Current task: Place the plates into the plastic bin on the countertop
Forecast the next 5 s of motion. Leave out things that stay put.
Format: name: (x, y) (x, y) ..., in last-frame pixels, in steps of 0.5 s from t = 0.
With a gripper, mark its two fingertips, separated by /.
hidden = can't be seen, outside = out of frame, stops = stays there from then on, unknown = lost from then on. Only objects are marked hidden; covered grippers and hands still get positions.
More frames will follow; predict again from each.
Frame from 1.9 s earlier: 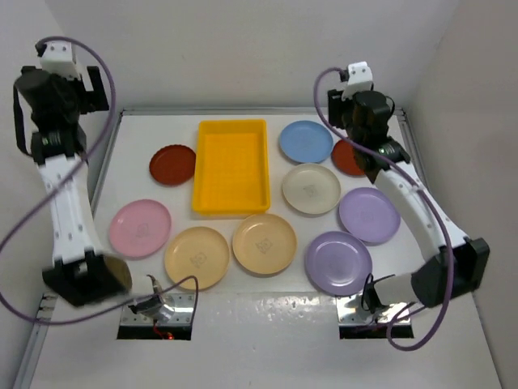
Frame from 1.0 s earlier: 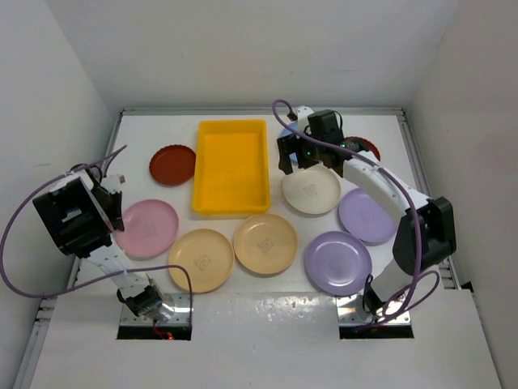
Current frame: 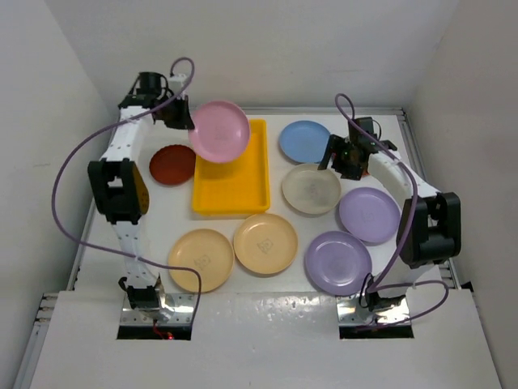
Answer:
pink plate: (219, 131) (230, 158) (230, 163) (230, 165) (230, 165) (230, 165) (230, 165) hidden hidden hidden hidden
cream plate: (311, 189) (311, 189) (310, 189) (300, 174) (273, 127) (235, 151) (227, 160) (227, 166) stops
tan plate: (201, 260) (201, 260) (201, 260) (201, 260) (201, 260) (201, 260) (201, 260) (201, 260) (201, 260) (202, 265) (225, 201)
robot's left gripper: (194, 126)/(194, 126) (206, 152)/(206, 152) (204, 155)/(210, 156) (198, 144)/(208, 147) (158, 162)/(170, 170) (158, 211)/(170, 219) (159, 211)/(170, 220) (167, 217)/(178, 230) (175, 242)/(181, 249) (190, 239)/(190, 239) (217, 171)/(217, 171)
robot's right gripper: (322, 168)/(341, 175) (333, 176)/(345, 180) (330, 179)/(343, 180) (335, 179)/(335, 179) (335, 120)/(335, 120) (257, 148)/(257, 148) (254, 153)/(254, 153) (242, 156)/(257, 152) (250, 132)/(268, 128) (291, 161)/(309, 159) (300, 167)/(317, 167)

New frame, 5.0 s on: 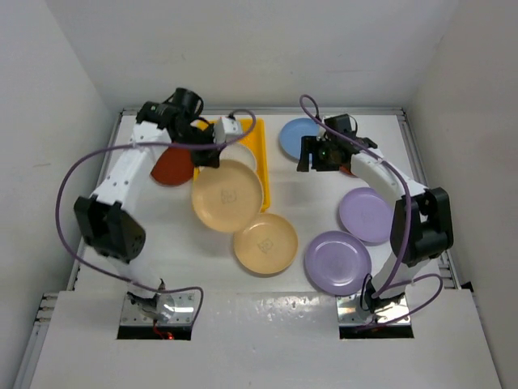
tan plate: (227, 195) (227, 155) (228, 158) (228, 164) stops
tan plate: (265, 243) (265, 243) (265, 243) (265, 243) (263, 245) (260, 267) (223, 171) (224, 159) (224, 156) (227, 160) (229, 163)
robot's left gripper: (218, 165)/(218, 165) (209, 137)/(209, 137) (210, 141)/(210, 141) (201, 143)/(210, 149) (171, 131)/(184, 137) (161, 145)/(174, 149) (140, 147)/(154, 148) stops
robot's right gripper: (300, 168)/(317, 168) (299, 175)/(316, 174) (298, 184)/(315, 183) (285, 206)/(301, 202) (285, 232)/(289, 231) (283, 243)/(283, 243) (244, 148)/(244, 148) (251, 153)/(251, 153) (252, 155)/(252, 155) (241, 159)/(256, 157) (246, 140)/(265, 135)

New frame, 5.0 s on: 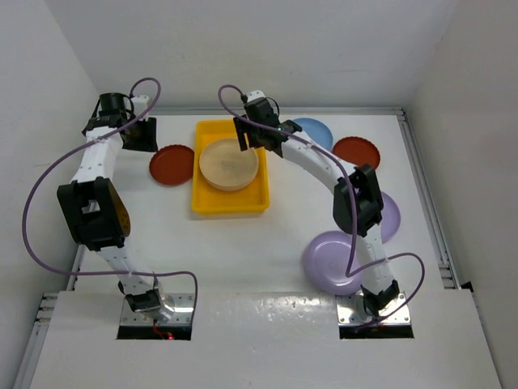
purple plate: (370, 215) (370, 215) (370, 215) (367, 210) (329, 143) (268, 135) (224, 152) (228, 160) stops
robot's left gripper: (143, 147)/(156, 148) (143, 147)/(157, 149) (146, 149)/(159, 151) (144, 151)/(158, 153) (143, 148)/(157, 150) (139, 149)/(153, 152) (138, 154)/(152, 156) (137, 154)/(152, 156) (138, 153)/(152, 156) (137, 153)/(153, 156) (156, 148)/(171, 152)
robot's right gripper: (246, 140)/(265, 134) (351, 173)/(375, 182) (380, 227)/(395, 243) (387, 232)/(387, 232) (392, 159)/(392, 159) (262, 126)/(262, 126) (249, 151)/(249, 151) (256, 157)/(256, 157) (248, 157)/(261, 157) (260, 138)/(276, 137) (327, 186)/(350, 192)

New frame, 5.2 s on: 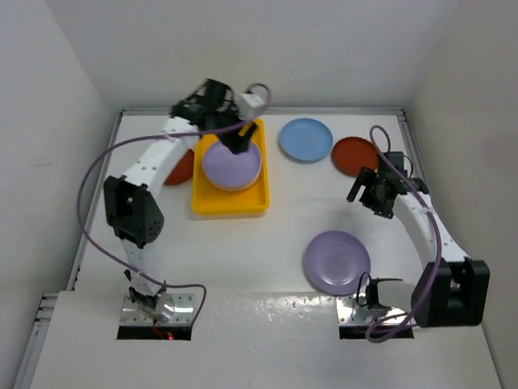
purple plate: (338, 263) (338, 263) (329, 267) (307, 215) (260, 147) (227, 149) (230, 158) stops
blue plate: (306, 139) (306, 139) (306, 139) (306, 139) (306, 139) (306, 139) (306, 139) (302, 137) (303, 125) (269, 124) (229, 143)
robot's left gripper: (237, 137)/(248, 150) (307, 226)/(310, 245) (315, 242)/(316, 246) (310, 197)/(310, 197) (219, 115)/(219, 115) (204, 140)/(204, 140) (199, 147)/(207, 149) (188, 143)/(197, 146) (160, 141)/(171, 141) (136, 144)/(147, 143) (135, 146)/(147, 145)
robot's right gripper: (351, 200)/(374, 211) (372, 190)/(397, 203) (371, 201)/(397, 213) (362, 199)/(388, 210) (344, 165)/(366, 176) (316, 151)/(336, 161) (310, 152)/(326, 164) (313, 151)/(317, 158) (317, 153)/(317, 153) (293, 104)/(293, 104) (259, 156)/(259, 156)

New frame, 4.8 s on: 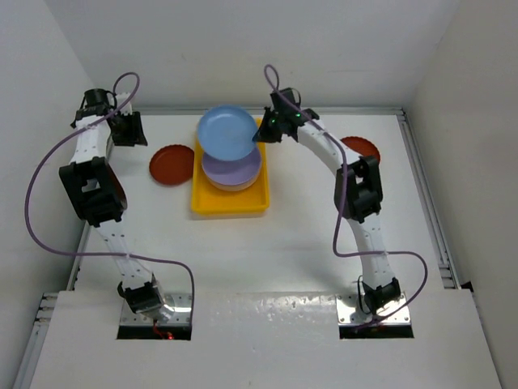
blue plate: (227, 132) (231, 156) (234, 159) stops
dark red plate: (172, 165) (172, 165) (172, 165) (172, 165) (171, 167) (176, 131) (228, 145) (234, 160) stops
dark red plate: (356, 156) (356, 156) (356, 156) (356, 156) (356, 156) (356, 156) (356, 156) (356, 156) (356, 156) (343, 135) (282, 116)
robot's left gripper: (135, 144)/(146, 143) (137, 149)/(148, 148) (134, 152)/(147, 151) (142, 170)/(154, 169) (151, 168)/(151, 168) (150, 96)/(150, 96) (207, 138)/(207, 138) (206, 145)/(214, 147) (194, 134)/(205, 137) (178, 132)/(190, 134) (167, 133)/(179, 135)
robot's right gripper: (257, 138)/(257, 138) (259, 157)/(259, 157) (255, 143)/(269, 144) (257, 147)/(272, 148) (287, 148)/(301, 151) (334, 163)/(346, 171) (348, 172)/(358, 182) (356, 171)/(366, 183) (368, 164)/(372, 172) (364, 159)/(364, 159) (281, 122)/(281, 122)

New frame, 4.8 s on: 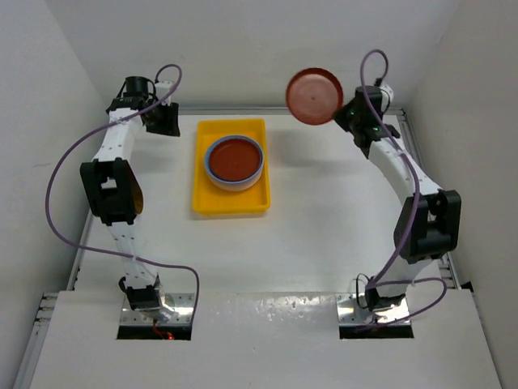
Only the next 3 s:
dark red plate: (314, 96) (232, 146) (235, 153) (236, 156) stops
robot's left gripper: (168, 132)/(180, 134) (168, 138)/(179, 140) (167, 142)/(179, 144) (167, 143)/(179, 144) (167, 143)/(179, 145) (158, 148)/(170, 149) (156, 181)/(169, 181)
robot's right gripper: (336, 114)/(336, 114) (258, 142)/(258, 142) (264, 149)/(264, 149) (261, 146)/(262, 146) (259, 146)/(271, 145) (333, 140)/(360, 147) (358, 200)/(383, 214)

